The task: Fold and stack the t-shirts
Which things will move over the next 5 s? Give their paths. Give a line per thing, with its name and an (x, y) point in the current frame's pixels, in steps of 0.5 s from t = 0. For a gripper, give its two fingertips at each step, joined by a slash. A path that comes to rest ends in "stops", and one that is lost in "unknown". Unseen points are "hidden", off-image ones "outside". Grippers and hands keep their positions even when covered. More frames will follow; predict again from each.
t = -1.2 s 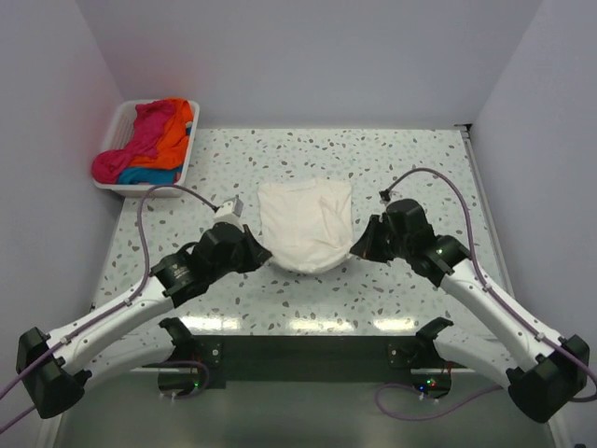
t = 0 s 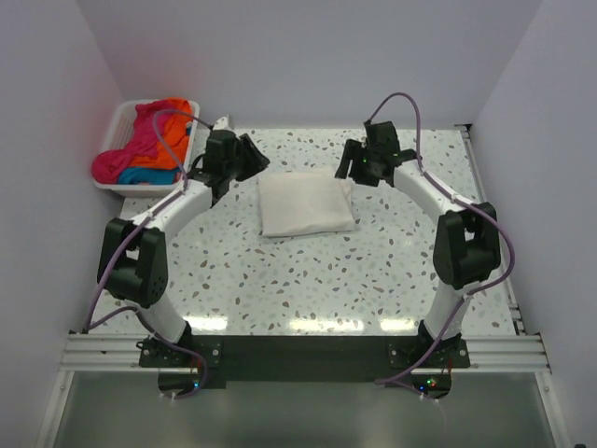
robot's left gripper: (256, 167)/(268, 161) (277, 199)/(286, 195) (277, 206)/(285, 203) (278, 210)/(286, 207) (280, 212)/(288, 209) (281, 213)/(290, 210) (282, 213)/(291, 210) (282, 213)/(291, 210) (282, 205)/(293, 202) (278, 183)/(291, 180) (276, 189)/(289, 186)
robot's right gripper: (336, 176)/(354, 181) (329, 208)/(344, 210) (331, 218)/(346, 220) (333, 223)/(348, 226) (333, 222)/(348, 225) (334, 223)/(348, 226) (343, 197)/(367, 202) (344, 204)/(367, 206) (352, 205)/(352, 205) (353, 201)/(353, 201) (350, 200)/(361, 201)

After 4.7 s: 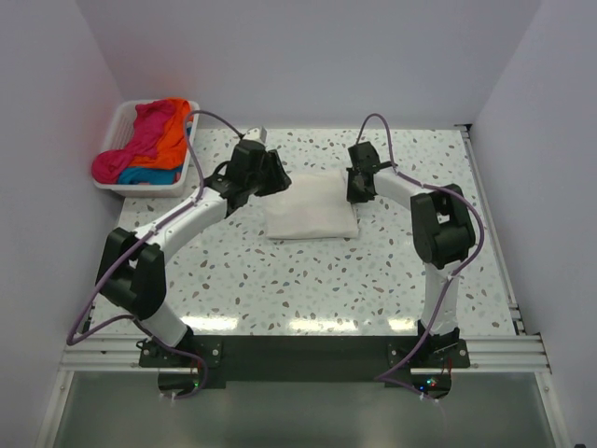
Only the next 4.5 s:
white t-shirt: (311, 205) (311, 205) (311, 205) (319, 205) (368, 219) (422, 245) (447, 268) (457, 279) stops
robot's left gripper: (277, 184)/(290, 181) (276, 191)/(289, 188) (275, 192)/(289, 189) (276, 192)/(289, 189) (277, 196)/(290, 194) (284, 207)/(297, 205) (288, 208)/(301, 206) (287, 208)/(300, 207) (287, 207)/(300, 205) (267, 216)/(283, 215)
robot's right gripper: (354, 200)/(354, 200) (353, 200)/(371, 203) (341, 195)/(358, 197) (346, 194)/(346, 194) (421, 223)/(421, 223) (459, 272)/(459, 272) (491, 300)/(491, 300) (489, 290)/(495, 321) (422, 213)/(447, 236) (324, 227)/(355, 230)

